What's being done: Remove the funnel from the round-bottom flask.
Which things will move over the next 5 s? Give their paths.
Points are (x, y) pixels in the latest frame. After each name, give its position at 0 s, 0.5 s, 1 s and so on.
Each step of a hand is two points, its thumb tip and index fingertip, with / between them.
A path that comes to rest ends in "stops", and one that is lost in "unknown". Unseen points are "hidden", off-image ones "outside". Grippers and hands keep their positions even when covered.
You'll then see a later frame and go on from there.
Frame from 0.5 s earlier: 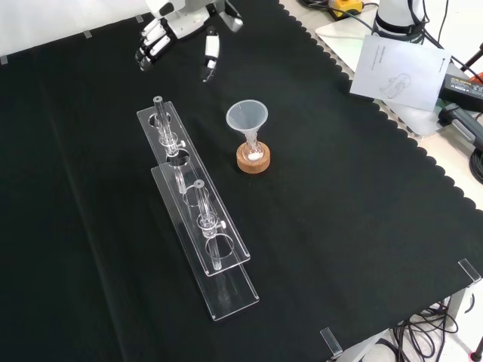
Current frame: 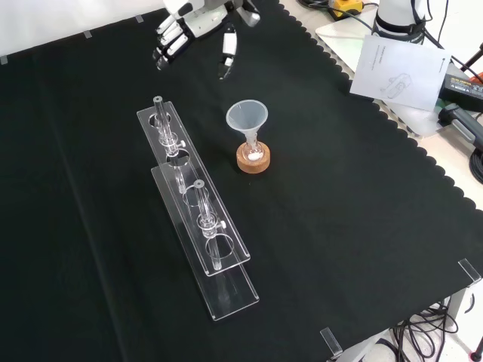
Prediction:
white five-fingered robot hand: (222, 78)/(161, 67) (243, 71)/(179, 62) (264, 63)/(198, 57) (275, 75)/(208, 72) (278, 94)/(211, 96) (277, 102)/(211, 106) (276, 111)/(212, 117) (277, 116)/(213, 123) (278, 120)/(214, 127) (277, 121)/(217, 127) (275, 122)/(220, 125)

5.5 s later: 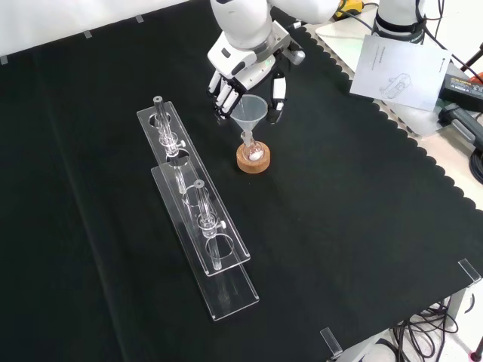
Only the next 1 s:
translucent plastic funnel: (248, 115) (248, 106) (244, 76)
white five-fingered robot hand: (273, 122)/(222, 122) (272, 115)/(220, 113) (269, 87)/(214, 81)

